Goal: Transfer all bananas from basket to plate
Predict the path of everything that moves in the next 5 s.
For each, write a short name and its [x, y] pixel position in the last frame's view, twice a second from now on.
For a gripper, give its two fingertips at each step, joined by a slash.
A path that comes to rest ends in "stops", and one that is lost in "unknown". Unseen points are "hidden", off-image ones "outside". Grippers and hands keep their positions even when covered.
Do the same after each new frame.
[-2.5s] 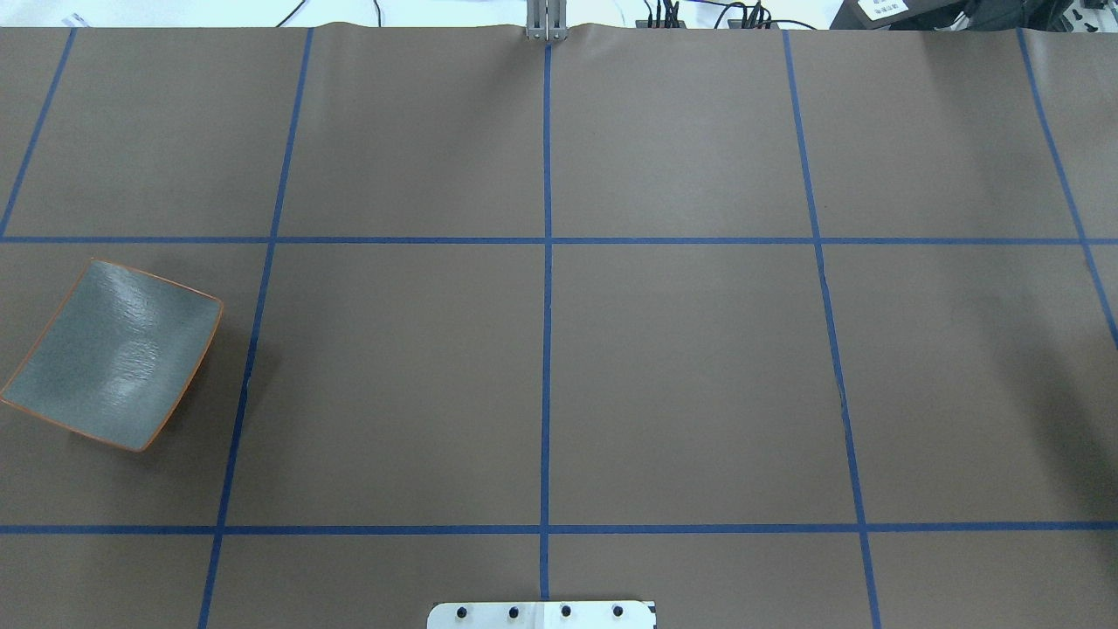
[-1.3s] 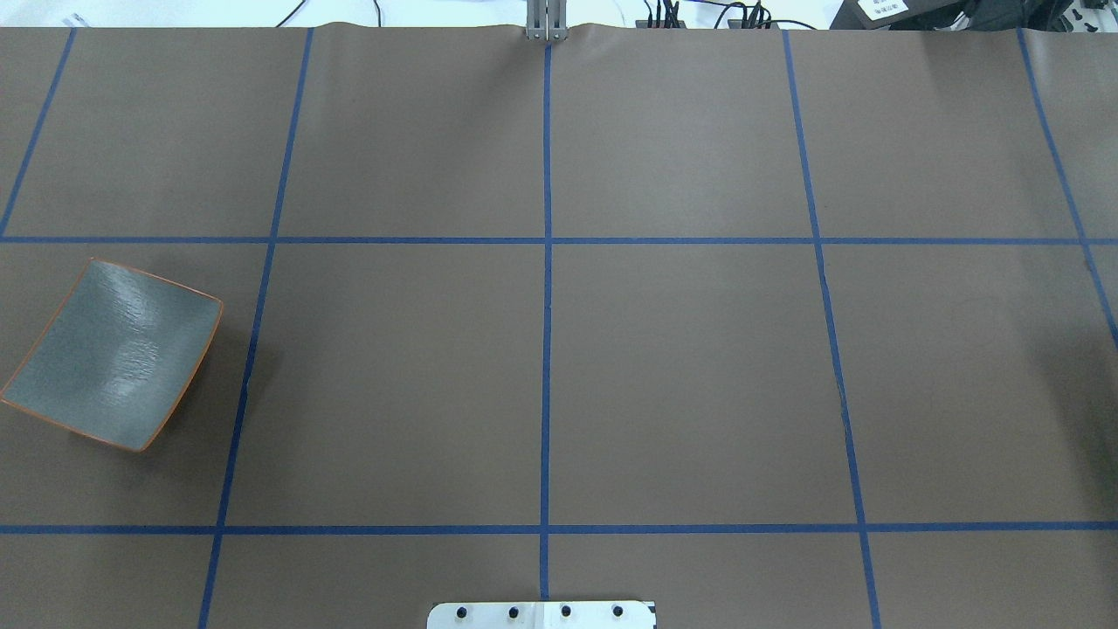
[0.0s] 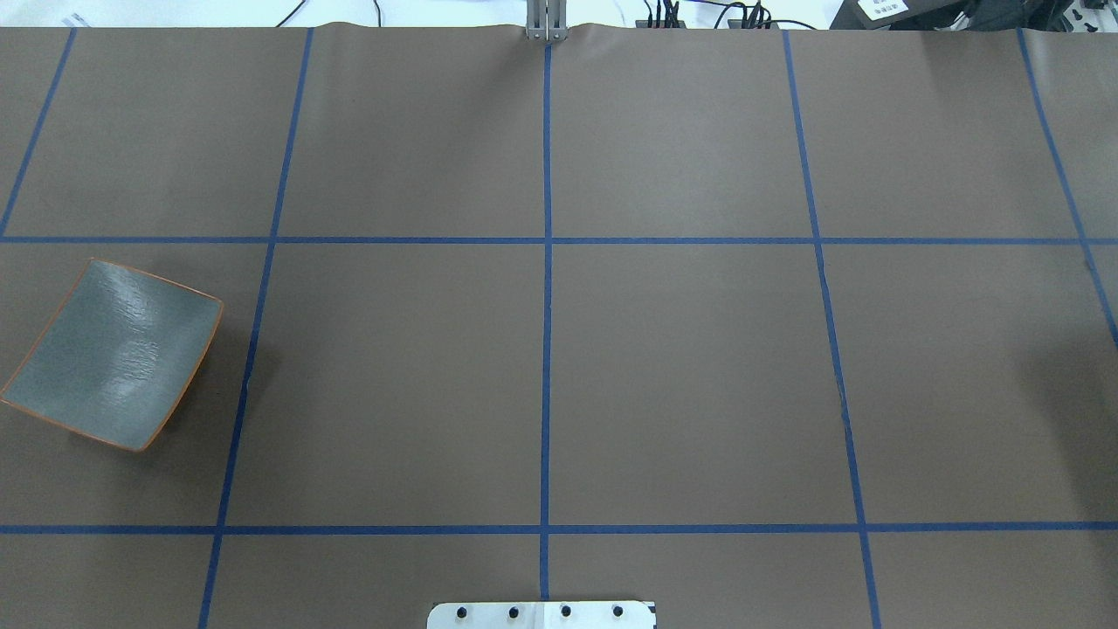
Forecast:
robot's right gripper: outside outside outside outside outside outside outside outside outside outside [1033, 211]/[1066, 218]

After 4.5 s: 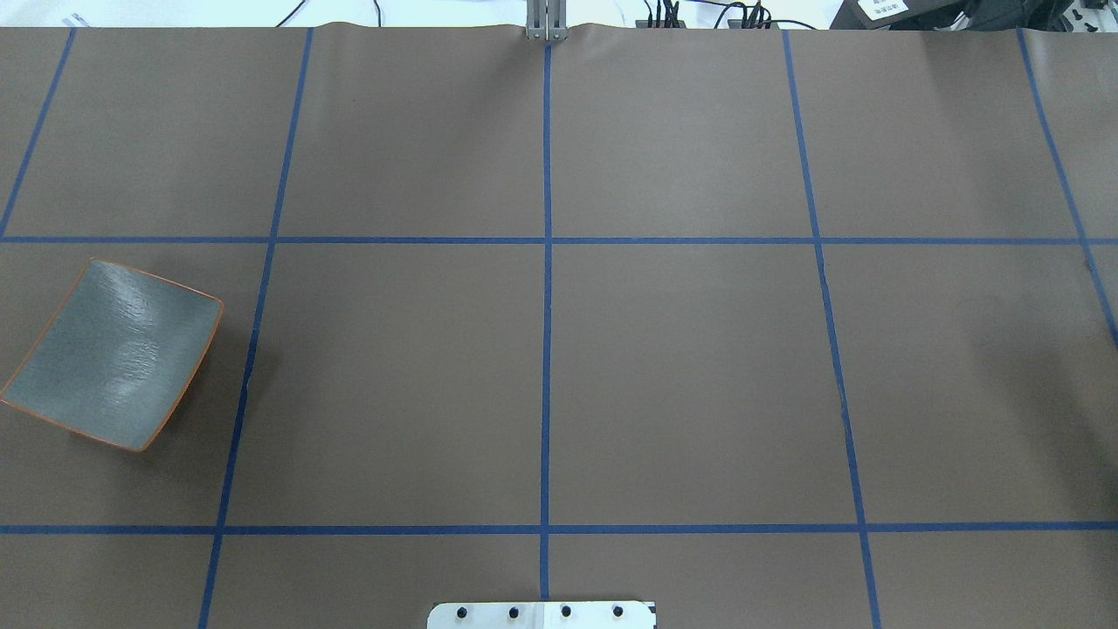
yellow banana: hidden [971, 178] [872, 169] [726, 183] [651, 206] [610, 230] [589, 236] [579, 237] [576, 238] [571, 234] [568, 232]
robot's left gripper: outside outside [19, 166]/[75, 176] [186, 158]/[242, 157] [336, 153]/[391, 132] [428, 167]/[484, 143] [512, 196]/[567, 163] [556, 219]/[608, 180] [562, 220]/[611, 183] [574, 220]/[611, 193] [577, 219]/[601, 202]
robot's right gripper: outside [1048, 216]/[1081, 222] [849, 182]/[880, 187] [698, 197]/[728, 204] [619, 237]/[648, 247] [589, 254]/[617, 264] [574, 252]/[602, 262] [564, 250]/[591, 259] [562, 251]/[589, 260] [558, 250]/[585, 258] [566, 240]/[619, 256]

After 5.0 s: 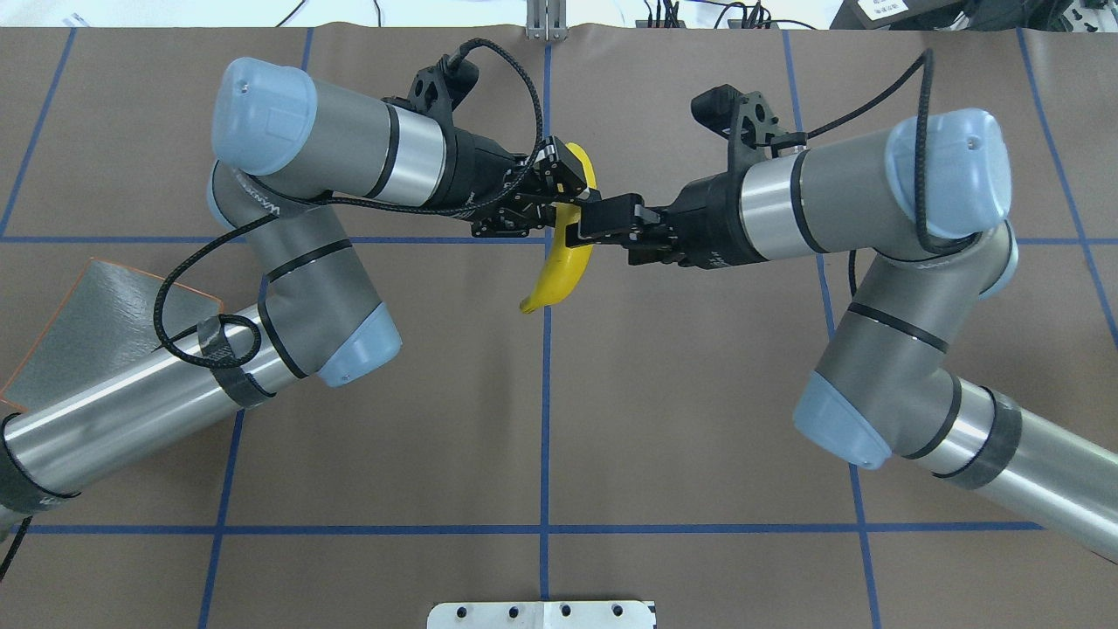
yellow banana: [568, 232] [404, 223] [219, 259] [101, 307] [68, 333] [82, 345] [104, 355] [109, 373] [124, 359] stops
robot's left gripper: [575, 220]/[599, 202] [429, 219]/[449, 202] [222, 251]/[241, 238] [118, 298]/[138, 288] [80, 326]/[102, 317] [77, 333]/[101, 323] [80, 333]/[107, 322] [95, 320]/[125, 308] [124, 288]/[156, 275] [129, 277]/[168, 262] [132, 272]/[172, 257]
robot's right gripper: [570, 240]/[625, 255] [698, 217]/[751, 239] [770, 202]/[821, 227] [782, 202]/[833, 226] [784, 202]/[836, 226] [795, 209]/[845, 233] [805, 216]/[853, 239] [850, 218]/[899, 236] [1030, 228]/[1082, 239] outside outside

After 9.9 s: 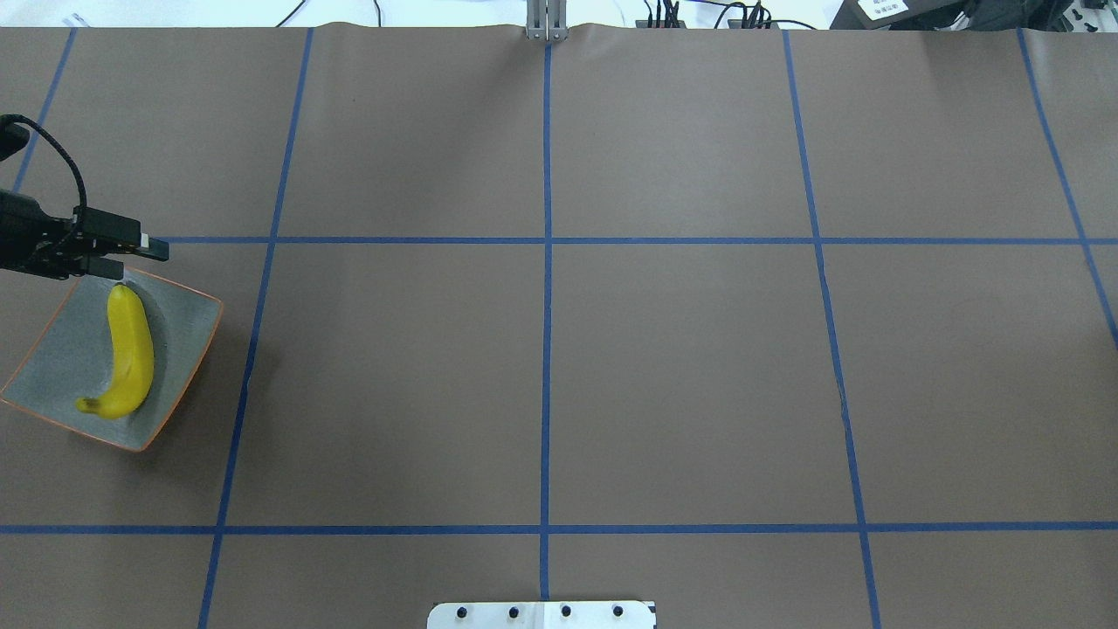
yellow banana: hidden hidden hidden [943, 128] [741, 161] [630, 188] [591, 195] [572, 195] [567, 194] [560, 197] [554, 200]
robot's left gripper: [128, 271]/[170, 255] [134, 270]/[176, 253] [185, 229]/[226, 210] [286, 160]/[327, 128] [404, 142]/[447, 100] [503, 159]/[543, 105] [533, 180]/[572, 125] [539, 186]/[578, 132] [546, 193]/[584, 142] [555, 190]/[583, 151] [561, 184]/[578, 161]
robot's right gripper: outside outside outside [952, 142]/[978, 145] [738, 177]/[764, 182] [624, 209]/[650, 214] [571, 218]/[598, 225] [565, 215]/[592, 222] [556, 212]/[583, 218] [544, 220]/[571, 227] [538, 217]/[568, 224]

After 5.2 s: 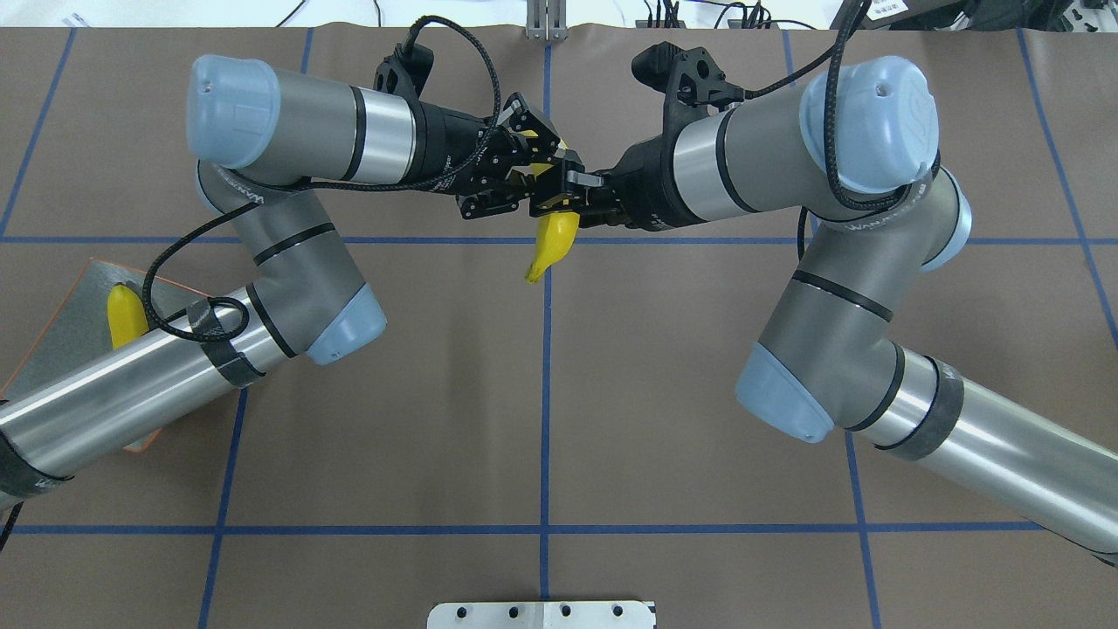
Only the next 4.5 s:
yellow banana: [552, 201] [469, 210] [276, 210] [133, 276] [63, 295] [42, 309] [21, 323] [26, 337] [49, 352] [80, 357]
robot's left gripper: [561, 185]/[577, 161] [496, 201]/[511, 179] [294, 203]/[308, 184] [153, 275]/[168, 260] [82, 290]/[100, 278] [53, 278]/[75, 270] [28, 314]/[52, 308] [40, 345]/[66, 338] [71, 354]/[96, 346] [82, 356]/[108, 348]
robot's right gripper: [537, 210]/[579, 220] [607, 195]/[669, 213] [676, 176]/[735, 197] [700, 180]/[758, 201] [707, 177]/[764, 199] [731, 164]/[787, 189] [747, 159]/[804, 184] [754, 162]/[810, 188] stops

